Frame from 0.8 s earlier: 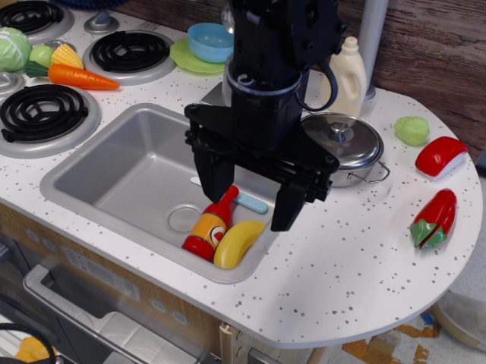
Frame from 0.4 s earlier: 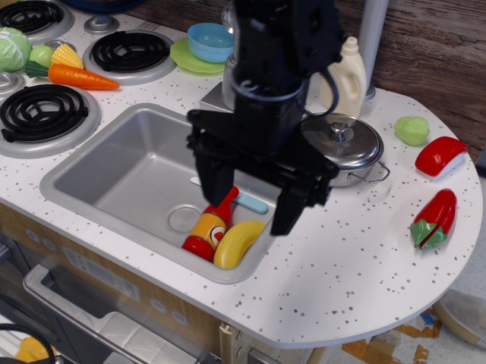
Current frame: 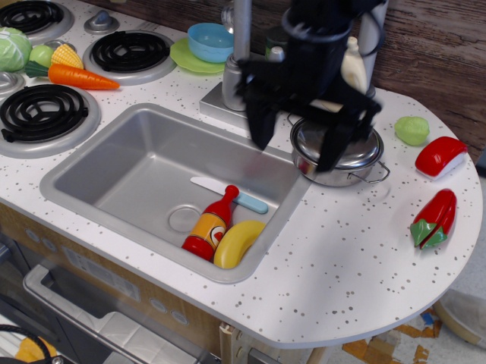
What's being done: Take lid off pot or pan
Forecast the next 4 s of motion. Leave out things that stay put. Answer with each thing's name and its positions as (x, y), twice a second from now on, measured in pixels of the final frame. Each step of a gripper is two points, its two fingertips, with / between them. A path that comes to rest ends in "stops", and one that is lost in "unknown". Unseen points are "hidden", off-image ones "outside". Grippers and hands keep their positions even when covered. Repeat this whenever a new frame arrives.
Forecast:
silver pot lid: (337, 140) (337, 140) (337, 140) (337, 140) (337, 140) (337, 141) (350, 127) (342, 159) (330, 215)
black gripper: (260, 148)/(324, 171) (308, 117)/(365, 138) (330, 102)/(379, 122) (315, 115)/(357, 132) (319, 130)/(346, 142) (327, 134)/(344, 141) (344, 117)/(360, 126) (334, 149)/(353, 158) (319, 206)/(339, 214)

